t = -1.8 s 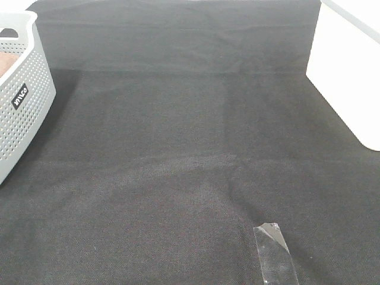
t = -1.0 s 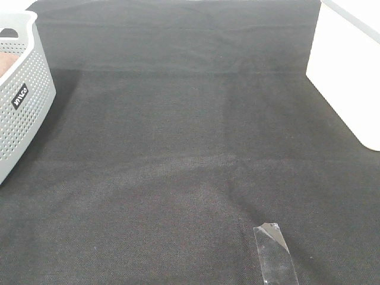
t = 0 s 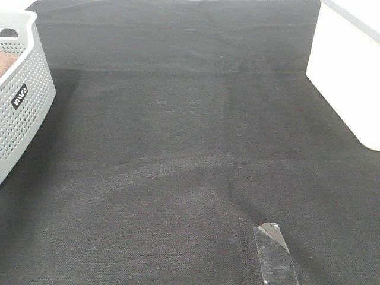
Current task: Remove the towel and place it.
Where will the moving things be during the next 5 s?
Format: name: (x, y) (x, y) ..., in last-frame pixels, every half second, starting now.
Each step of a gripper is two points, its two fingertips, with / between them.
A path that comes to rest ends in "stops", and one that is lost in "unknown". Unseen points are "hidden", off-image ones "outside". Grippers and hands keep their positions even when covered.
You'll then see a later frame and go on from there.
brown towel: (6, 62) (6, 62) (6, 62) (6, 62) (6, 62) (21, 56) (40, 52) (70, 65) (93, 68) (104, 63) (113, 62)
right gripper: outside outside outside outside outside outside outside (228, 93)/(240, 65) (195, 88)/(208, 62) (154, 92)/(173, 65) (153, 95)/(172, 70)

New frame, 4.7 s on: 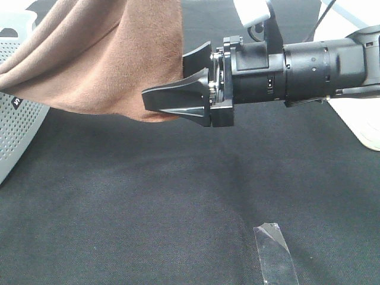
brown towel: (108, 62) (118, 62) (128, 62) (145, 66) (167, 82) (178, 49) (188, 39) (185, 41) (183, 43) (180, 43) (177, 44)
right gripper: (142, 99)/(165, 69) (162, 92)/(178, 71) (182, 84)/(190, 73) (207, 68)/(210, 63) outside outside outside outside outside outside outside

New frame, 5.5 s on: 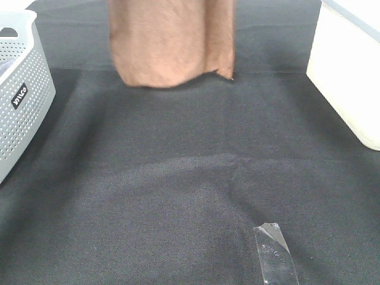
brown towel: (171, 39) (175, 44) (174, 44) (172, 43) (171, 40) (173, 75) (179, 134) (181, 188) (182, 207) stops
right gripper: outside outside outside outside outside outside (347, 131)/(353, 135) (344, 221)/(350, 228) (335, 276)/(341, 283) outside outside

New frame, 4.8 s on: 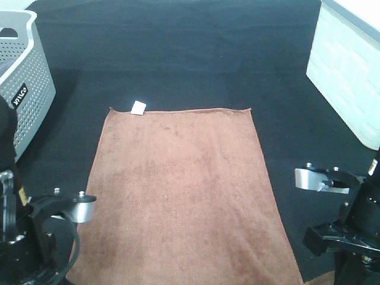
left gripper: outside outside outside (53, 169)/(97, 172) (68, 133)/(107, 136) (83, 121)/(118, 125) (91, 126)/(124, 127) (100, 125)/(134, 126) (117, 123)/(139, 127) (126, 125)/(133, 128) (127, 116)/(131, 118)
right gripper: outside outside outside (298, 131)/(342, 135) (270, 114)/(308, 120) (250, 113)/(281, 119) (241, 112)/(269, 120) (229, 111)/(257, 115) (232, 114)/(246, 114) (240, 116)/(244, 115) (241, 113)/(244, 112)

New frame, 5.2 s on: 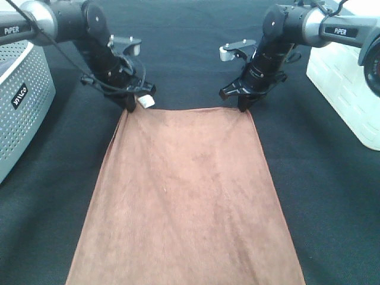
brown towel: (185, 204) (186, 190) (187, 178) (186, 172) (185, 182) (185, 186) stops
left gripper: (128, 110)/(132, 112) (129, 77)/(133, 78) (132, 51)/(136, 51) (135, 49)/(139, 49) (140, 68)/(144, 68) (141, 76)/(148, 74) (139, 78)/(150, 74) (105, 56)/(128, 56) (58, 27)/(98, 32) outside outside
right gripper: (241, 111)/(245, 110) (243, 69)/(246, 69) (245, 43)/(248, 43) (243, 34)/(246, 34) (240, 53)/(243, 53) (238, 59)/(245, 61) (237, 56)/(248, 61) (252, 38)/(274, 41) (273, 13)/(308, 14) outside (372, 24)/(379, 25)

